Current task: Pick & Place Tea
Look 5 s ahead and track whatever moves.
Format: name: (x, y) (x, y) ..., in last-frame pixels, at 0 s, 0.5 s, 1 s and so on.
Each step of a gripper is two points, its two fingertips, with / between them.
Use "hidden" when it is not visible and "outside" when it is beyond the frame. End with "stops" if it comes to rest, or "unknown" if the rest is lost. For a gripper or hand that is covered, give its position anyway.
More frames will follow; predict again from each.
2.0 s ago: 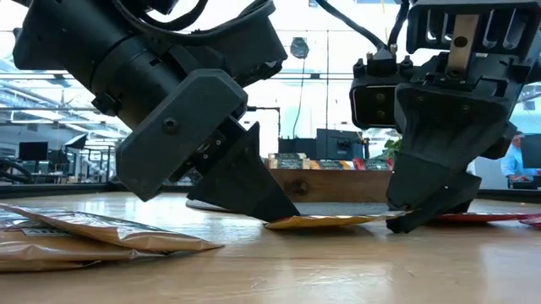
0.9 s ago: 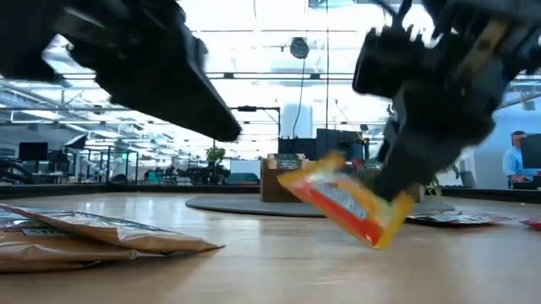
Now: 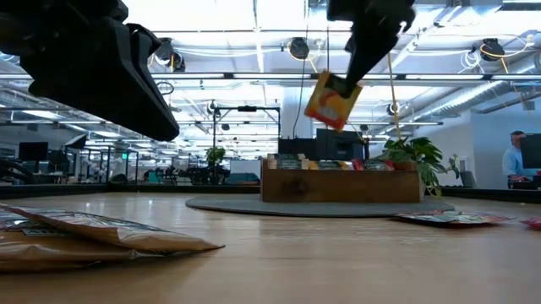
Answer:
yellow tea packet: (333, 101) (340, 154) (331, 169) (328, 177) (328, 177) (328, 177) (328, 177) (328, 177) (327, 177) stops
left gripper: (170, 139)/(178, 133) (168, 139)/(174, 133) (159, 140)/(167, 133) (162, 137)/(170, 130) stops
right gripper: (347, 90)/(350, 87) (347, 143)/(349, 140) (334, 150)/(338, 148) (333, 146)/(339, 144) (335, 135)/(339, 131) (337, 123)/(338, 118) (353, 124)/(354, 119) (391, 143)/(394, 140) (414, 159)/(417, 156) (414, 170)/(414, 166) (410, 172)/(408, 163)

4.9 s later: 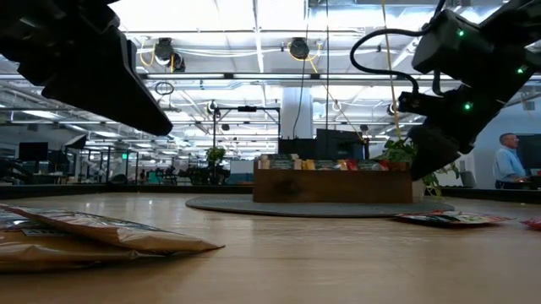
tan tea packet: (106, 229) (106, 229) (106, 229) (106, 229) (170, 235) (213, 224) (225, 223) (231, 224) (237, 226) (249, 225) (261, 225)
tan tea packet: (49, 241) (49, 241) (49, 241) (49, 241) (67, 238) (106, 225) (117, 222) (120, 222) (123, 222) (127, 222) (131, 222)
tan tea packet: (25, 259) (25, 259) (25, 259) (25, 259) (27, 259) (39, 245) (44, 240) (47, 239) (49, 237) stops
left gripper: (164, 134)/(171, 128) outside outside outside (88, 214)/(101, 207) (138, 217)/(148, 211) (162, 224)/(172, 217) (175, 233)/(186, 224) (189, 241)/(201, 231) (205, 240)/(216, 230) (220, 239)/(231, 229)
right gripper: (413, 179)/(413, 174) (396, 144)/(390, 119) (378, 108)/(368, 63) (312, 125)/(309, 111) (295, 128)/(295, 122) (297, 128)/(296, 122) (289, 136)/(288, 130) (279, 145)/(278, 139) (268, 154)/(267, 148) (282, 172)/(299, 167) (297, 190)/(330, 186)

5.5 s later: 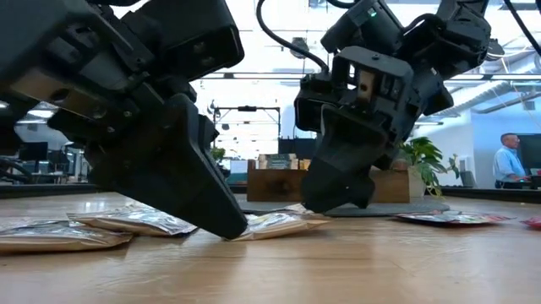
tan tea packet: (273, 224) (286, 219) (299, 214) (296, 184) (271, 98) (271, 135) (273, 155) (274, 163) (275, 171) stops
left gripper: (235, 238)/(246, 228) (249, 237)/(260, 227) (263, 235)/(274, 226) (214, 174)/(225, 167) (123, 168)/(136, 159) (106, 170)/(120, 160) (109, 169)/(123, 160) (113, 168)/(126, 158) (116, 167)/(129, 157) (133, 157)/(146, 148) (203, 117)/(215, 108)
right gripper: (311, 209)/(362, 205) (313, 208)/(361, 206) (316, 207)/(360, 206) (307, 164)/(334, 170) (283, 87)/(291, 86) (279, 125)/(283, 122) (280, 135)/(283, 131) (280, 130)/(284, 127) (281, 126)/(284, 122) (300, 50)/(303, 46) outside

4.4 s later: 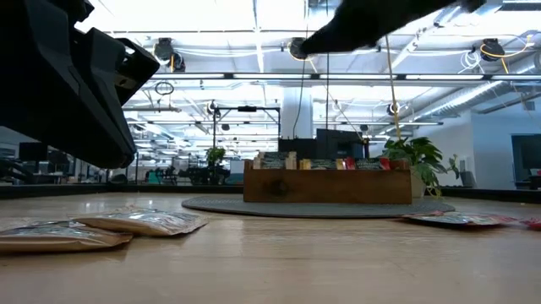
red tea packet: (459, 220) (459, 220) (459, 220) (455, 220) (451, 220) (425, 221) (413, 217) (419, 215) (421, 222) (423, 221) (432, 222)
left gripper: (121, 167)/(134, 158) (182, 118)/(195, 108) (287, 113)/(295, 109) (280, 117)/(289, 111) (273, 121)/(282, 112) (297, 160)/(307, 152) (323, 191)/(333, 184) (343, 211)/(353, 205) (354, 217)/(362, 210) (362, 199)/(372, 190) (381, 212)/(392, 204)
right gripper: (300, 50)/(303, 46) outside outside outside (467, 215)/(445, 150) (433, 172)/(411, 123) (411, 170)/(397, 144) (425, 206)/(416, 183) (441, 206)/(427, 166) (420, 202)/(418, 181) (419, 205)/(419, 174)

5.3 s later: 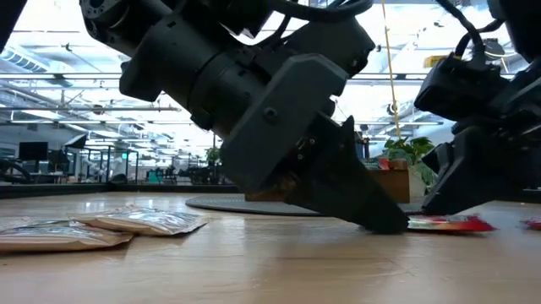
red tea packet: (439, 223) (469, 231) (474, 231) (474, 231) (476, 231) (483, 227) (490, 224) (494, 222) (493, 221) (493, 218) (489, 215)
red tea packet: (538, 223) hidden (526, 225) (526, 225) (526, 225) hidden hidden hidden hidden hidden hidden
left gripper: (396, 233)/(407, 225) (387, 229)/(396, 222) (376, 212)/(385, 204) (419, 164)/(429, 156) (420, 207)/(429, 199) (426, 217)/(435, 208) (432, 226)/(441, 217) (435, 232)/(444, 223) (435, 232)/(444, 223) (434, 232)/(444, 223) (426, 233)/(436, 223)
right gripper: (427, 210)/(424, 160) (503, 225)/(448, 169) (526, 204)/(450, 152) (464, 159)/(436, 120) (454, 197)/(445, 153) (485, 197)/(462, 156) (516, 198)/(480, 159) (534, 200)/(495, 168) (534, 204)/(507, 186) (512, 205)/(495, 197) (496, 207)/(478, 199)

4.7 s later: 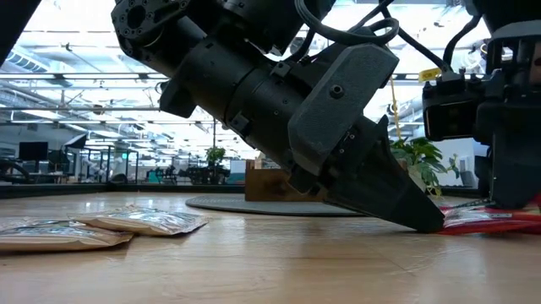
red tea packet: (494, 217) (485, 214) (436, 138) (393, 85) (374, 118) (372, 138) (369, 158) (368, 168) (368, 172) stops
left gripper: (434, 232)/(444, 223) (421, 233)/(430, 224) (353, 242)/(365, 230) (298, 250)/(313, 235) (298, 249)/(313, 234) (298, 250)/(312, 235) (297, 251)/(311, 235) (296, 242)/(310, 228) (294, 228)/(308, 216) (258, 184)/(270, 174) (201, 148)/(215, 134)
right gripper: (503, 205)/(488, 199) (491, 208)/(471, 199) (446, 130)/(433, 118) (404, 76)/(398, 61) (381, 109)/(379, 102) (379, 130)/(377, 124) (377, 151)/(375, 145) (367, 129)/(366, 124) (352, 79)/(353, 73) (371, 75)/(383, 90) (378, 82)/(393, 97)

